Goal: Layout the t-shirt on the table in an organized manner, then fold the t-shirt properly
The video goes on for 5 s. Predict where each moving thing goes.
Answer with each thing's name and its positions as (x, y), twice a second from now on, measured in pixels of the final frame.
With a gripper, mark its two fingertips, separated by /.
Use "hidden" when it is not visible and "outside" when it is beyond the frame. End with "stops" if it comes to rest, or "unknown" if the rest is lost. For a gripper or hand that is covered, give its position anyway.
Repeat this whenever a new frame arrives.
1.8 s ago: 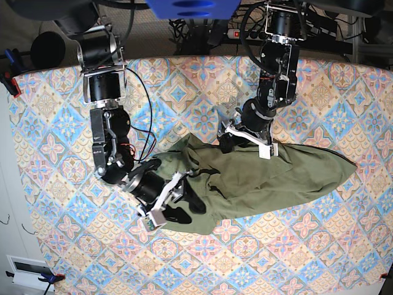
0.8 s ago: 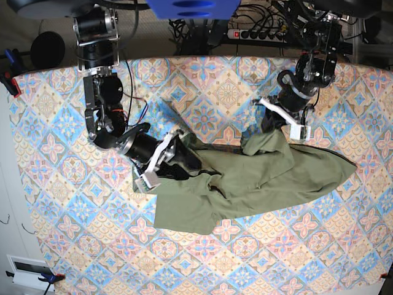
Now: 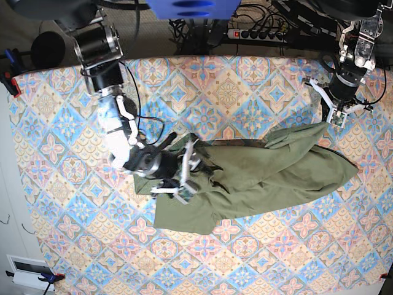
robot's left gripper: (324, 115)/(324, 115) (329, 113)/(329, 113) (329, 115)/(329, 114) (329, 114)/(329, 114) (329, 115)/(329, 115) (330, 127)/(330, 127) (365, 173)/(365, 173) (361, 166)/(360, 166) (357, 156)/(356, 156) stops
robot's right gripper: (206, 167)/(195, 179) (227, 171)/(218, 184) (218, 170)/(208, 181) (212, 177)/(201, 187) (211, 169)/(200, 178) (198, 167)/(196, 168) (137, 200)/(135, 201) (169, 163)/(156, 174) (173, 159)/(162, 171) (175, 163)/(164, 174) (181, 167)/(170, 179)

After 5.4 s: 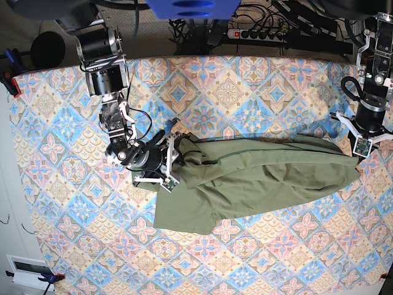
olive green t-shirt: (244, 179) (242, 184) (227, 206) (205, 244) (196, 266) (197, 274) (187, 277) (207, 207) (213, 211) (218, 252) (200, 283)
robot's left gripper: (357, 157)/(356, 156) (360, 167)/(359, 167) (375, 233)/(375, 233) (359, 291)/(358, 291) outside outside outside (367, 235)/(366, 235) (382, 249)/(382, 249) outside outside
robot's right gripper: (178, 159)/(170, 167) (169, 197)/(169, 197) (109, 241)/(108, 241) outside outside outside outside (44, 216)/(44, 216) (36, 220)/(36, 220) outside outside

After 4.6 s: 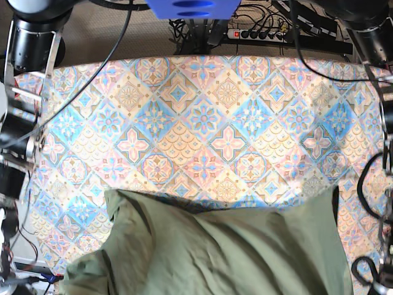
olive green t-shirt: (220, 263) (193, 290) (201, 216) (205, 185) (206, 168) (207, 153) (210, 149) stops
robot's left gripper: outside outside (382, 226)/(381, 225) (374, 164)/(373, 164) (345, 120)/(345, 119) (326, 78)/(325, 77) (339, 68)/(339, 68) (346, 60)/(345, 59) (346, 60)/(336, 44) (348, 113)/(329, 105) (343, 148)/(325, 148)
robot's right gripper: outside outside (53, 221)/(53, 221) (63, 170)/(62, 170) (70, 135)/(69, 136) (68, 95)/(67, 96) (70, 93)/(67, 95) (58, 123)/(47, 127) (73, 148)/(62, 153) (101, 176)/(90, 181) (120, 153)/(110, 159)

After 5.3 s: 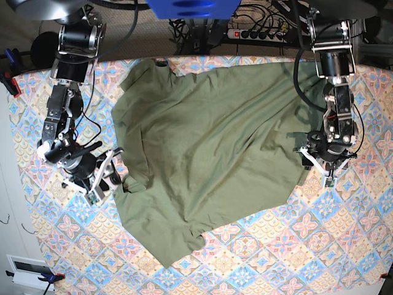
olive green t-shirt: (212, 148) (212, 148) (212, 148) (212, 148) (212, 148) (212, 148) (212, 148) (212, 148) (212, 148) (213, 148) (223, 145)
robot's left gripper: (325, 163)/(308, 161) (316, 167)/(300, 167) (322, 168)/(307, 171) (314, 166)/(300, 170) (293, 167)/(292, 167) (333, 177)/(332, 177) (322, 173)/(318, 174) (305, 171)/(297, 172) (293, 170)/(284, 170) (301, 171)/(300, 171) (329, 171)/(329, 171)
robot's right gripper: (117, 173)/(107, 179) (116, 170)/(106, 175) (116, 170)/(106, 176) (116, 170)/(106, 175) (116, 170)/(106, 175) (116, 169)/(106, 174) (129, 165)/(117, 173) (129, 165)/(117, 173) (129, 165)/(117, 173) (129, 165)/(117, 173) (136, 158)/(123, 167)

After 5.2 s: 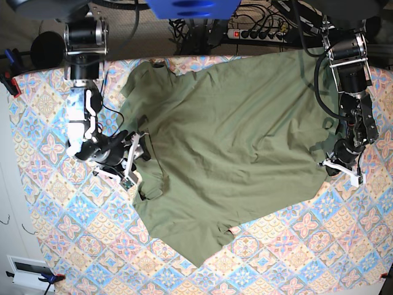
olive green t-shirt: (227, 144) (227, 144) (225, 144) (219, 144) (206, 143) (179, 144) (179, 144) (178, 144) stops
robot's left gripper: (327, 169)/(327, 169) (326, 166)/(326, 166) (327, 167)/(326, 167) (327, 167)/(326, 168) (323, 189)/(316, 191) (291, 196)/(281, 197) (303, 186)/(293, 187) (303, 189)/(293, 188) (315, 191)/(306, 190) (303, 198)/(293, 199) (288, 188)/(276, 190)
robot's right gripper: (145, 153)/(133, 162) (155, 177)/(144, 183) (154, 169)/(152, 170) (99, 167)/(97, 167) (80, 168)/(79, 168) (62, 158)/(60, 158) (62, 155)/(61, 154) (60, 155)/(59, 155) (55, 157)/(54, 156) (63, 156)/(61, 156) (64, 156)/(62, 156)

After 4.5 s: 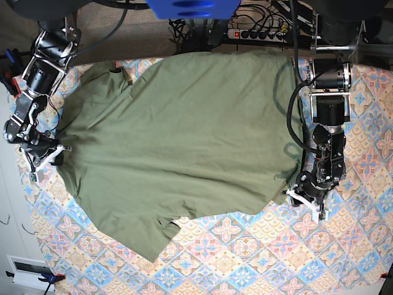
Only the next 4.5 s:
olive green t-shirt: (176, 143) (176, 143) (177, 143) (183, 146) (189, 152) stops
robot's left gripper: (303, 198)/(293, 199) (288, 188)/(276, 190) (288, 194)/(287, 194) (307, 211)/(307, 212) (319, 223)/(316, 224) (326, 198)/(315, 202) (334, 157)/(323, 161) (326, 100)/(312, 101) (313, 60)/(303, 64) (307, 47)/(299, 52)
robot's right gripper: (63, 156)/(61, 156) (64, 156)/(62, 156) (64, 156)/(62, 156) (63, 157)/(62, 157) (64, 157)/(62, 157) (52, 149)/(39, 150) (60, 120)/(46, 123) (62, 105)/(51, 108) stops

